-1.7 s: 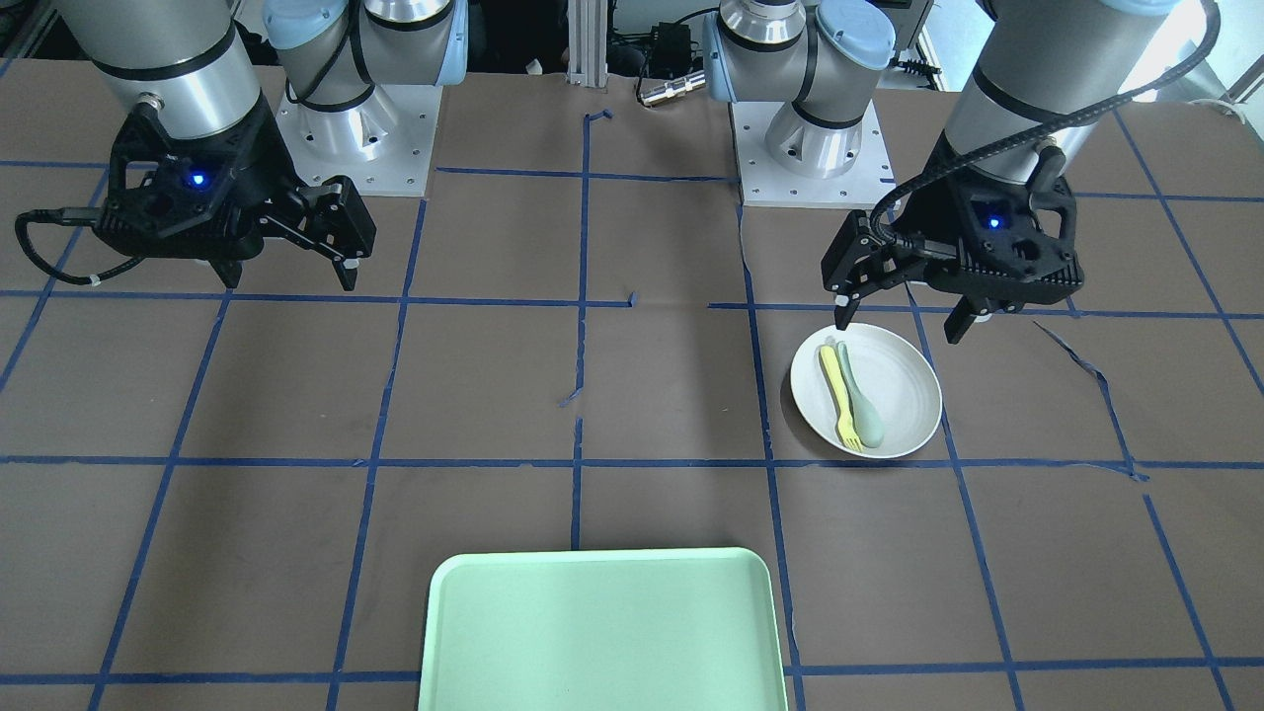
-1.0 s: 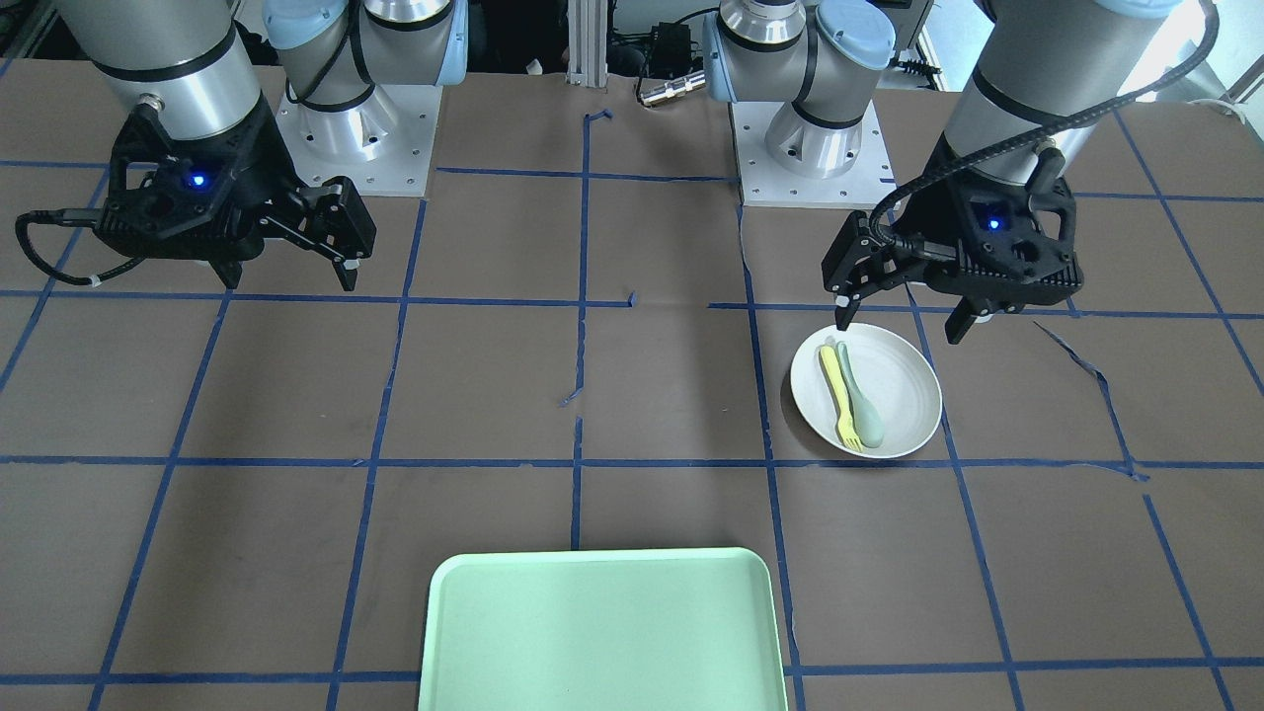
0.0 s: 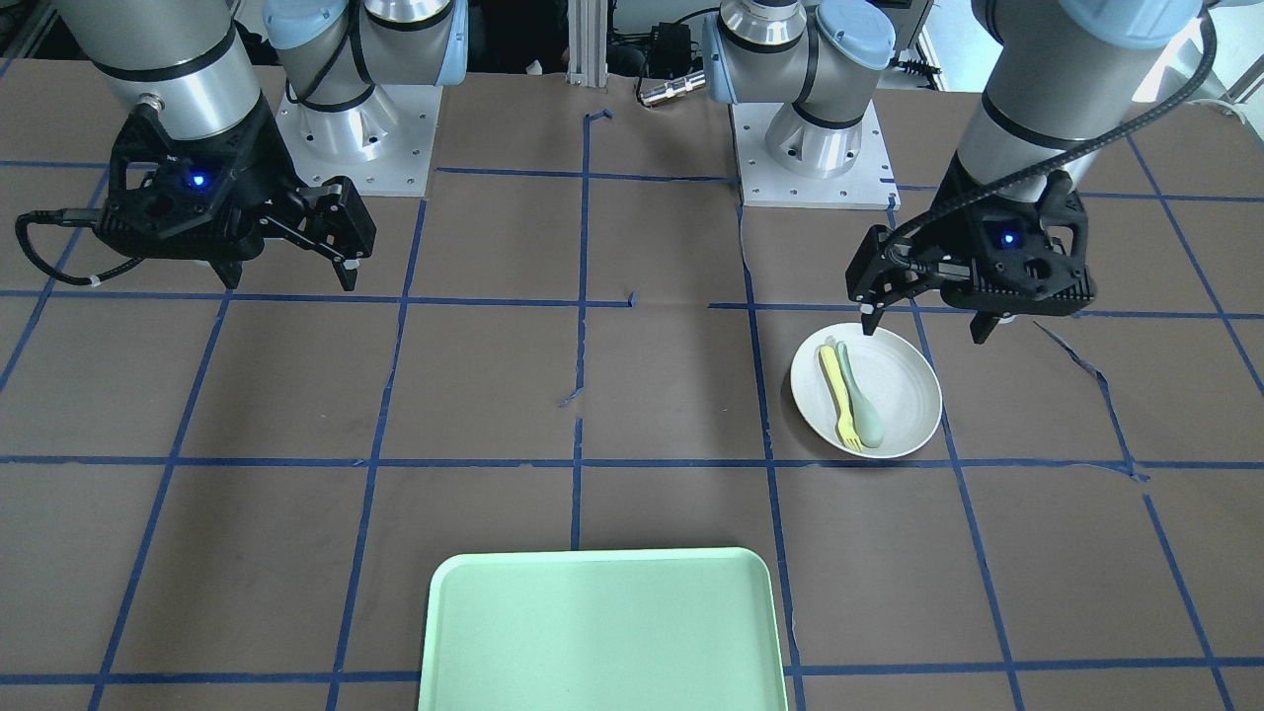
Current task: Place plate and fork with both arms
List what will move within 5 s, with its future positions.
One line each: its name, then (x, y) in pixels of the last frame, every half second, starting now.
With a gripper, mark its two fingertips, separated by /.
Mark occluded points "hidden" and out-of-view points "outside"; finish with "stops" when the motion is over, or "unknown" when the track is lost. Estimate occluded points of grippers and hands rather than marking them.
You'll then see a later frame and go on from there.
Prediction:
white round plate: (865, 391) (865, 391) (865, 391) (865, 391) (863, 398) (858, 414) (844, 445) (821, 493) (738, 565) (624, 645) (612, 652)
yellow plastic fork: (839, 397) (839, 397) (839, 397) (839, 397) (837, 404) (832, 421) (818, 453) (793, 500) (711, 573) (597, 655) (587, 662)
pale green spoon: (859, 395) (859, 395) (859, 395) (859, 395) (857, 401) (852, 417) (838, 446) (815, 491) (734, 561) (623, 641) (613, 650)
robot's left gripper: (967, 336)/(867, 328) (1035, 344)/(945, 340) (1007, 366)/(939, 360) (966, 382)/(915, 377) (942, 387)/(918, 385) (930, 396)/(926, 396) (917, 435)/(914, 435) (881, 512)/(879, 512) (786, 611)/(783, 610) (708, 658)/(704, 657) (694, 671)/(685, 670)

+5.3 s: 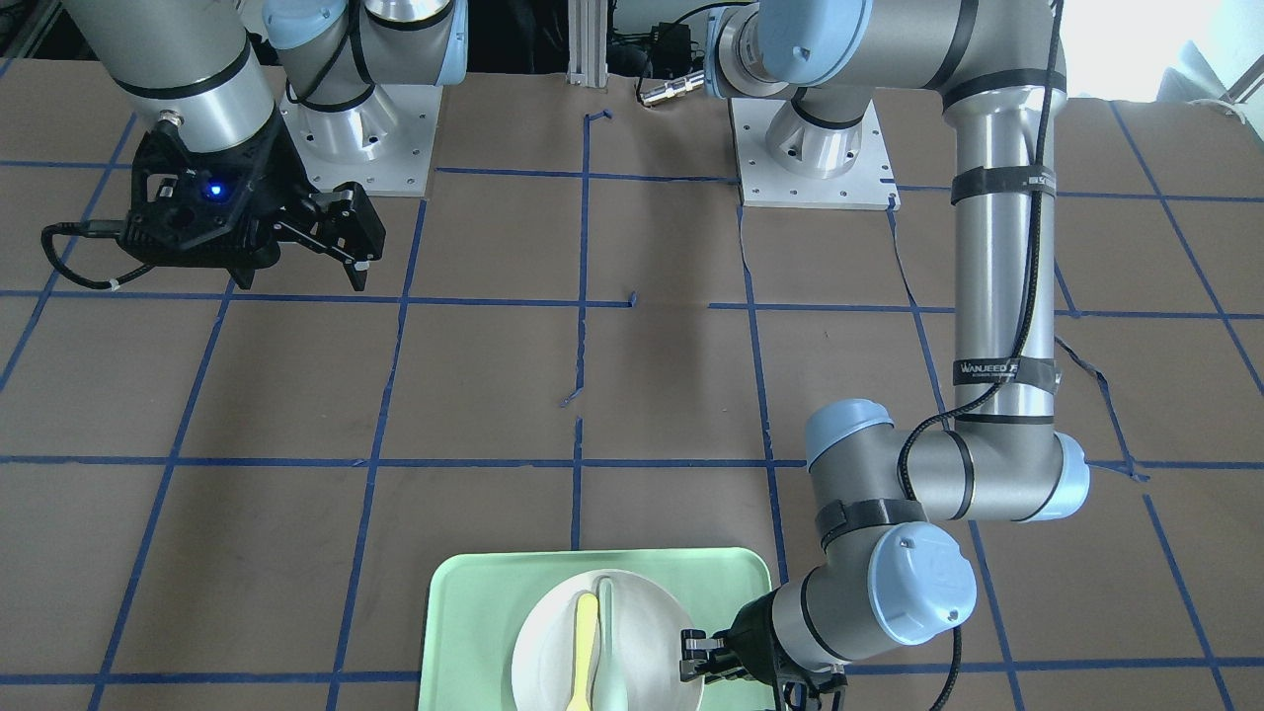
robot's left gripper: (700, 673)/(680, 671) (836, 617)/(762, 616) (937, 462)/(851, 467) (899, 337)/(805, 347) (869, 295)/(777, 304) stops
robot's right gripper: (357, 282)/(253, 280) (356, 283)/(252, 281) (358, 283)/(253, 281) (359, 283)/(254, 281) (358, 287)/(253, 284) (388, 380)/(283, 379) (530, 568)/(433, 567) (622, 643)/(536, 633) (611, 634)/(555, 629) (599, 630)/(565, 629) (597, 635)/(568, 634)

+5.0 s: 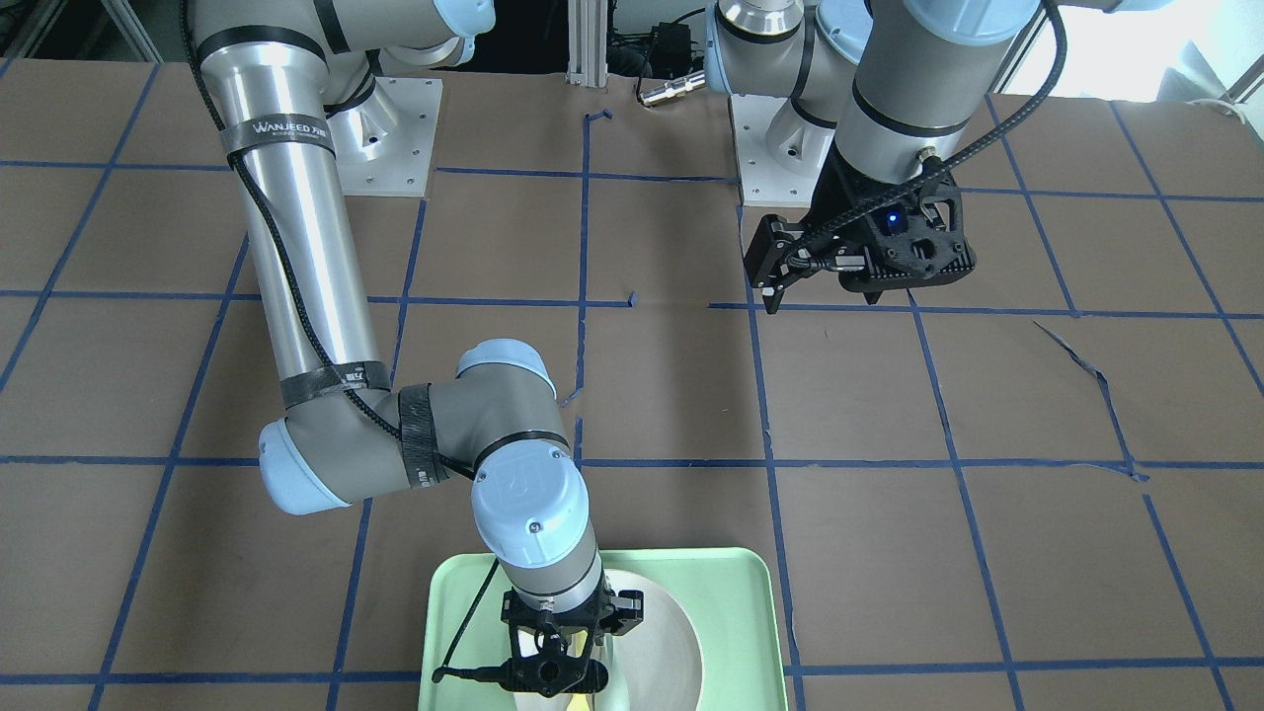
yellow plastic fork: (583, 666) (580, 666) (577, 666) (575, 666) (534, 675) (491, 685) (478, 689) stops
robot's right gripper: (597, 634)/(568, 634) (595, 636)/(567, 636) (590, 638)/(568, 637) (583, 639)/(564, 638) (526, 660)/(506, 660) (499, 662)/(480, 663) (483, 662)/(461, 664) (493, 628)/(428, 635) (437, 497)/(341, 507) (344, 313)/(240, 318) (329, 295)/(226, 297)

